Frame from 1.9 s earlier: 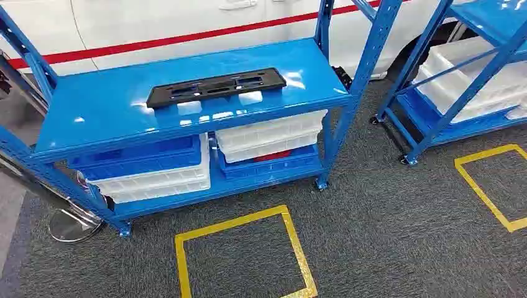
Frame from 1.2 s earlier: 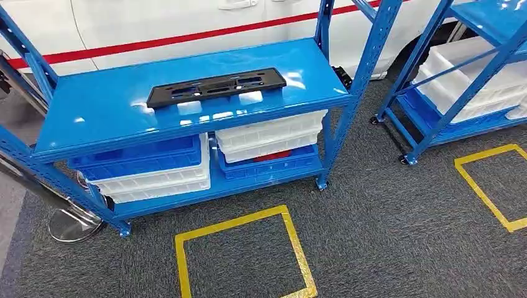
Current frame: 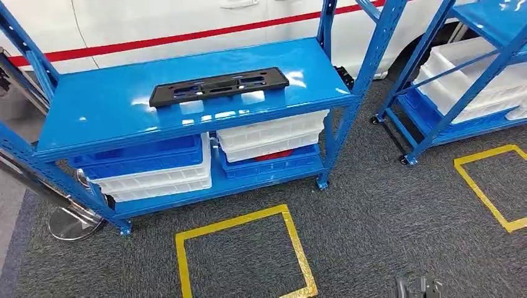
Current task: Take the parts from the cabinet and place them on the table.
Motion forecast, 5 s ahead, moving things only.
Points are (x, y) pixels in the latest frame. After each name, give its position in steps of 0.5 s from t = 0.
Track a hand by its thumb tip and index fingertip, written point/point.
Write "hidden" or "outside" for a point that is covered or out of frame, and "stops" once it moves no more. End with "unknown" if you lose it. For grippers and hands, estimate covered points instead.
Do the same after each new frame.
black license plate holder: (219, 86) (203, 89) (227, 87) (235, 86) (242, 88) (242, 101) (236, 117) (243, 138) (243, 148) (243, 159) (250, 164)
right robot hand: (408, 297)/(399, 278) (438, 263)/(439, 220) (427, 218)/(427, 164) (408, 214)/(409, 128) (401, 245)/(397, 125) (411, 263)/(403, 130) (417, 267)/(403, 129) (398, 263)/(380, 134) (361, 237)/(358, 137) (325, 211)/(336, 140) (312, 197)/(317, 142)

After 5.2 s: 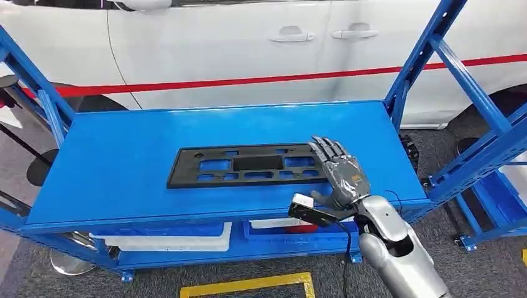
black license plate holder: (255, 165) (244, 165) (251, 166) (240, 166) (240, 166) (240, 166) (235, 165) (231, 151) (250, 123) (261, 121) (219, 140)
right robot hand: (314, 194)/(310, 143) (319, 187)/(316, 137) (304, 181)/(303, 134) (291, 172)/(296, 131) (269, 173)/(273, 138) (257, 176)/(252, 149) (258, 175)/(249, 156) (257, 169)/(251, 148) (261, 162)/(271, 138) (253, 181)/(279, 156) (234, 207)/(254, 176)

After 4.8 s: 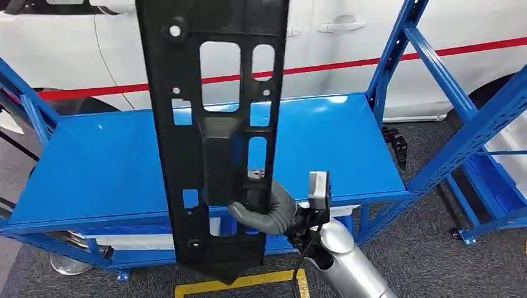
black license plate holder: (217, 136) (222, 148) (250, 162) (270, 179) (273, 191) (265, 194) (249, 194) (231, 189) (231, 192) (232, 194) (236, 194)
right robot hand: (231, 207)/(253, 175) (239, 209)/(257, 179) (250, 227)/(281, 193) (271, 248)/(300, 217) (275, 259)/(302, 232) (272, 260)/(297, 231) (263, 256)/(285, 223) (252, 254)/(271, 221) stops

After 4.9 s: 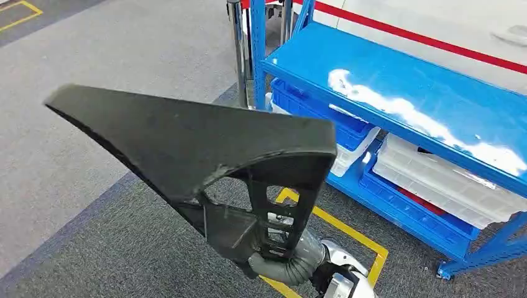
black license plate holder: (233, 196) (243, 189) (242, 190) (229, 198) (200, 217) (172, 235) (160, 243) (158, 243) (157, 243) (156, 253) (165, 250)
right robot hand: (251, 259)/(271, 221) (257, 252)/(281, 216) (256, 251)/(279, 216) (251, 253)/(271, 216) (242, 256)/(255, 217) (232, 260)/(239, 217) (228, 264)/(232, 219) (228, 266)/(233, 221) (228, 269)/(233, 223) (226, 274)/(232, 227) (226, 277)/(233, 231)

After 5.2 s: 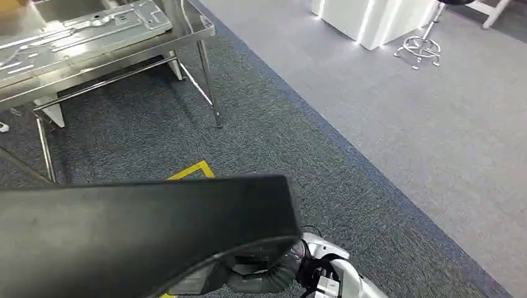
black license plate holder: (169, 247) (161, 247) (161, 243) (170, 232) (180, 221) (189, 210) (189, 216) (188, 220) (188, 226) (194, 227) (207, 189)
right robot hand: (226, 278)/(233, 232) (226, 276)/(232, 233) (226, 275)/(234, 234) (228, 273)/(239, 231) (230, 272)/(245, 228) (232, 270)/(250, 226) (232, 268)/(251, 226) (230, 271)/(249, 228) (231, 272)/(250, 230) (231, 272)/(250, 231) (236, 266)/(258, 220)

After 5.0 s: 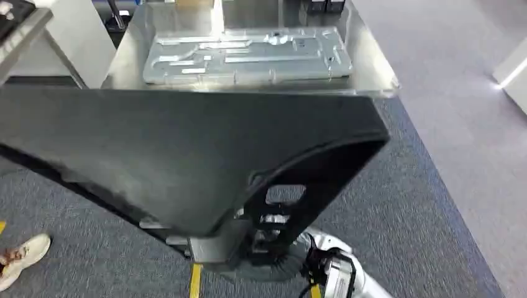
black license plate holder: (207, 189) (206, 193) (212, 183) (229, 169) (224, 169) (207, 173) (162, 188) (101, 174) (106, 142) (160, 125) (201, 143)
right robot hand: (236, 266)/(258, 220) (234, 265)/(257, 221) (237, 262)/(262, 217) (243, 258)/(270, 217) (243, 258)/(269, 220) (236, 257)/(259, 216) (217, 260)/(229, 215) (182, 231)/(173, 189) (164, 167)/(149, 131) (192, 151)/(183, 123) (214, 160)/(213, 137)

